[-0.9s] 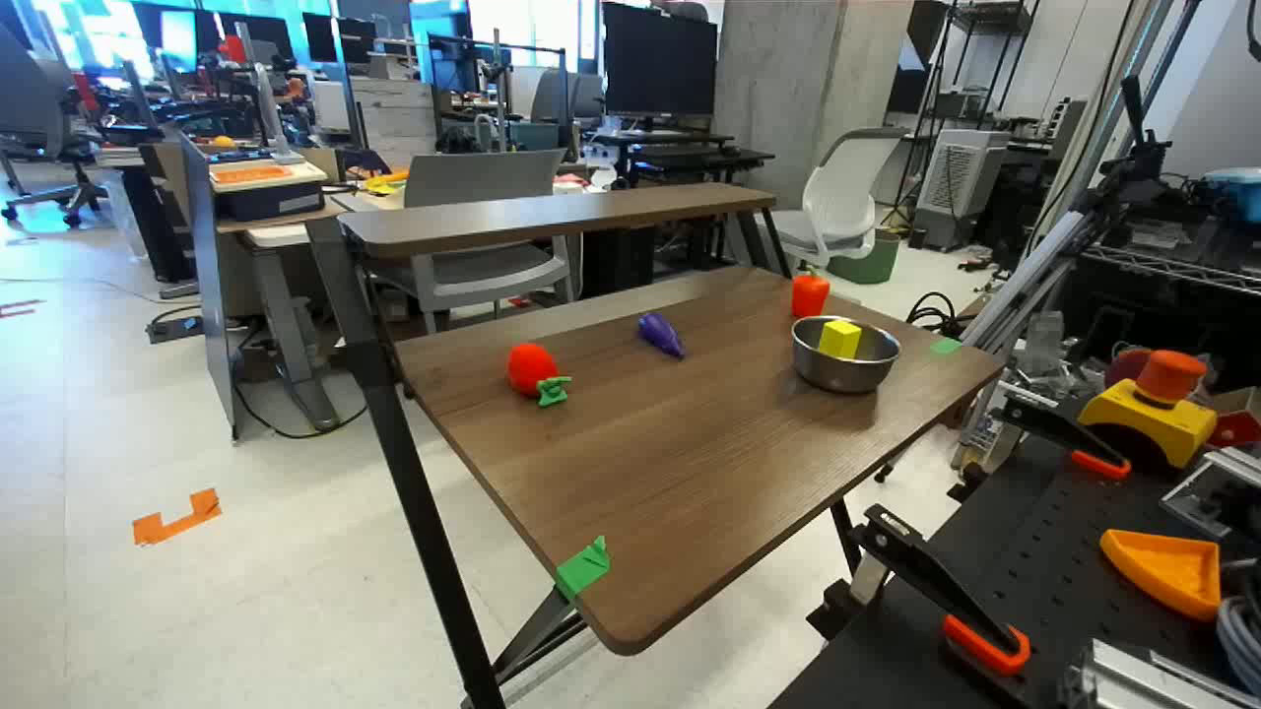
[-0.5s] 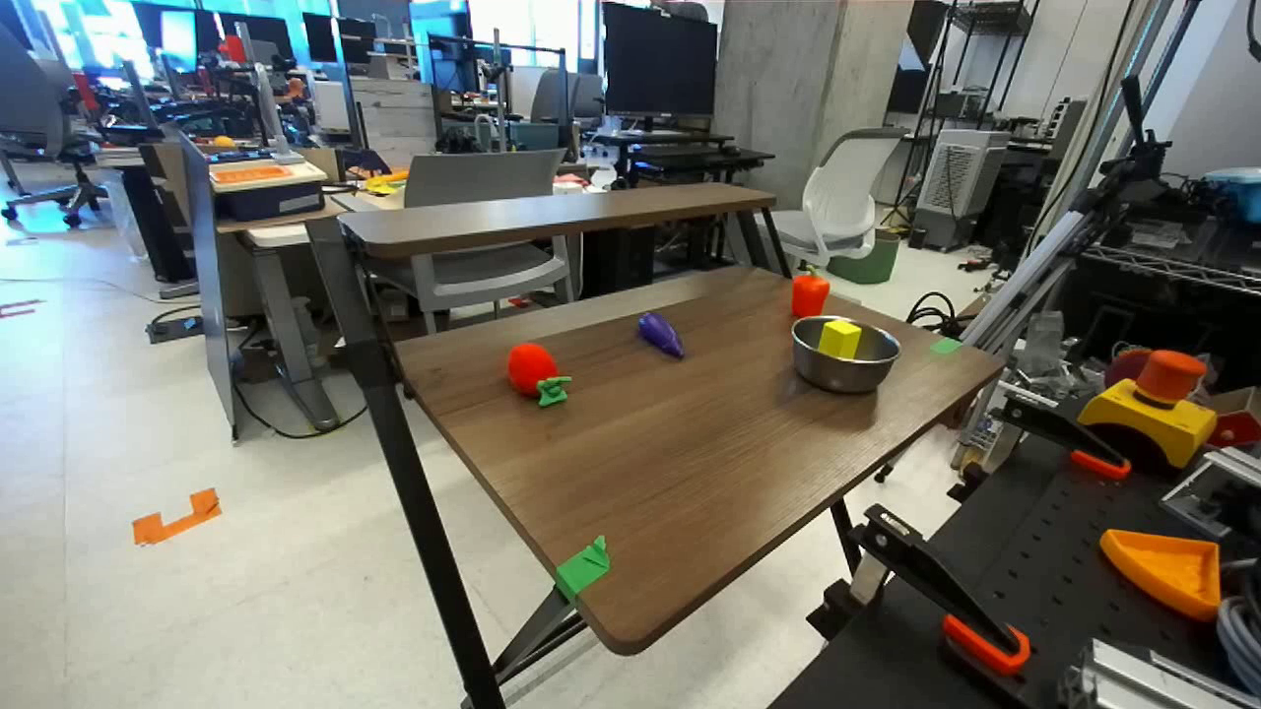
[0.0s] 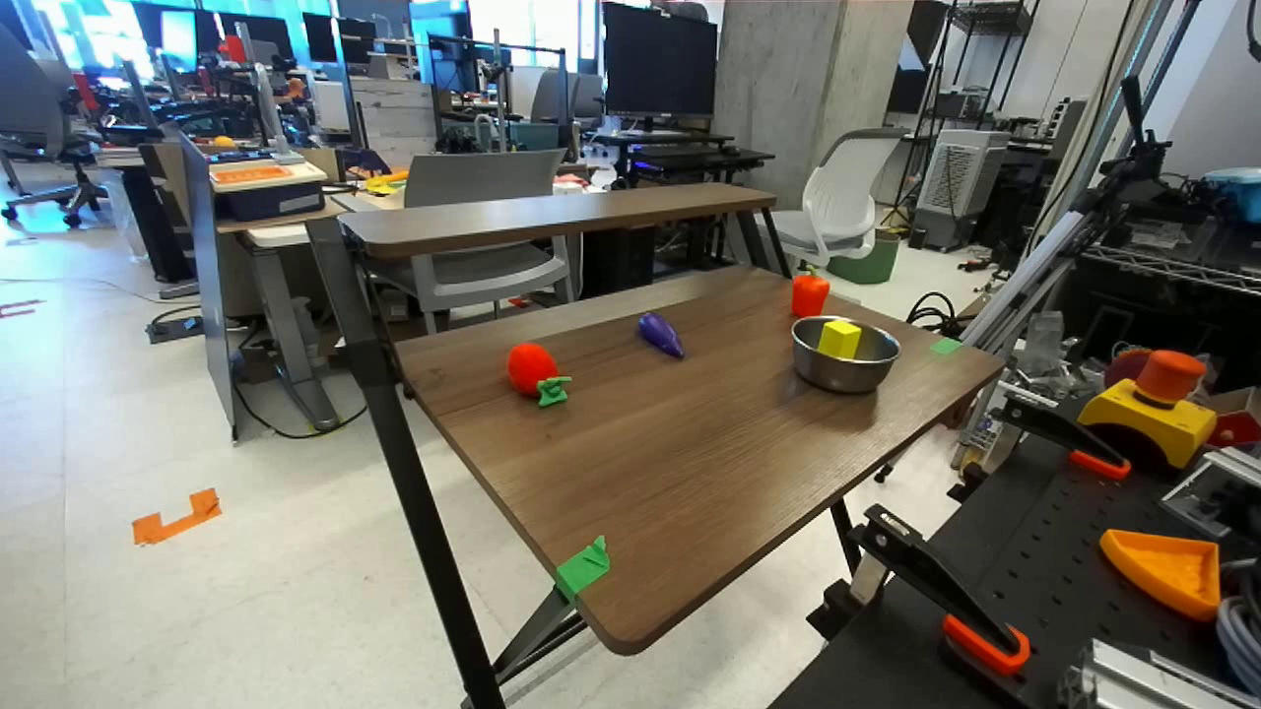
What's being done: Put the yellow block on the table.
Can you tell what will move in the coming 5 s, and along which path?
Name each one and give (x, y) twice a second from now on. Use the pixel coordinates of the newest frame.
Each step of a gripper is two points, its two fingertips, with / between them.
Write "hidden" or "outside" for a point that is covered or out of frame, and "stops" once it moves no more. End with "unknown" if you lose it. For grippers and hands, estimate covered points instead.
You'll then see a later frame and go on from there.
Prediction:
yellow block: (837, 351) (837, 351) (837, 351) (837, 351) (837, 351) (837, 351) (837, 351) (837, 351) (838, 347) (820, 324) (763, 275)
gripper: outside outside (982, 115)/(923, 110) (911, 195)/(852, 199) (873, 251)/(817, 261) (862, 283)/(807, 296) (862, 306)/(808, 322) (857, 319)/(808, 335) (843, 332)/(823, 338) (853, 295)/(833, 301) (800, 207)/(778, 210)

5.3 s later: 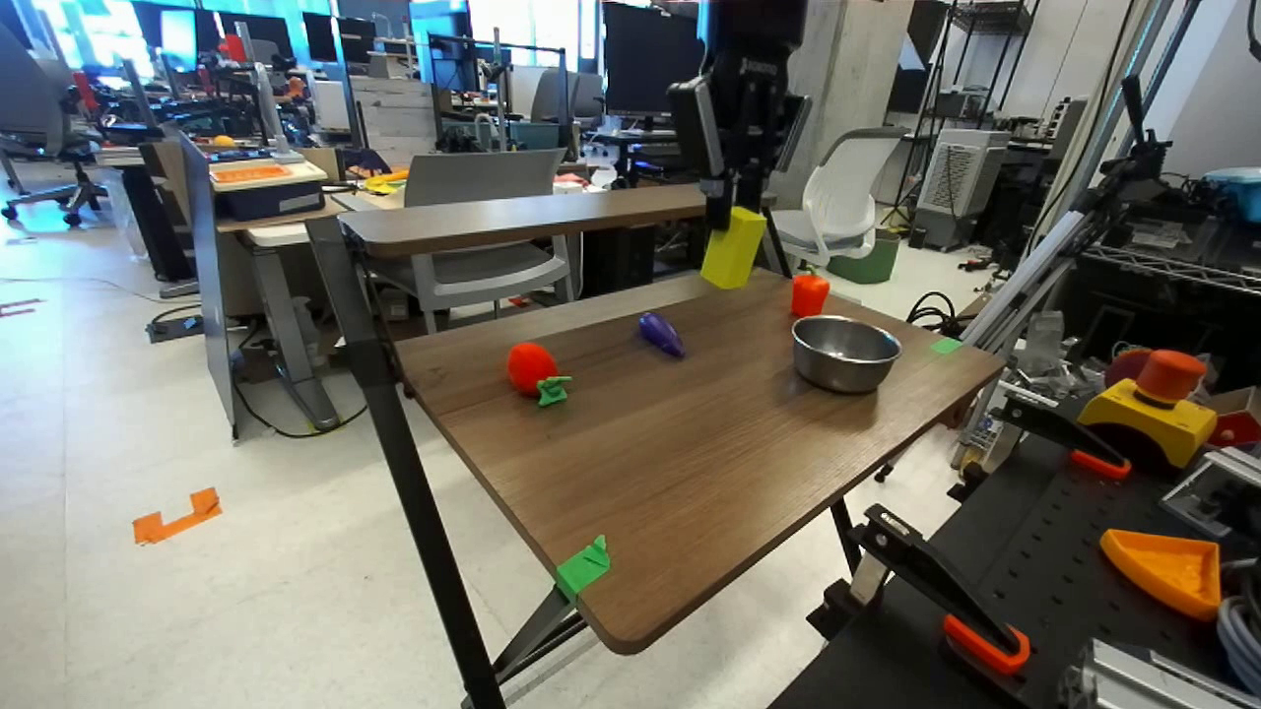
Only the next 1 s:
yellow block: (733, 248) (713, 337) (713, 382)
gripper: (743, 222)/(718, 225) (717, 315)/(694, 323) (715, 365)/(693, 376)

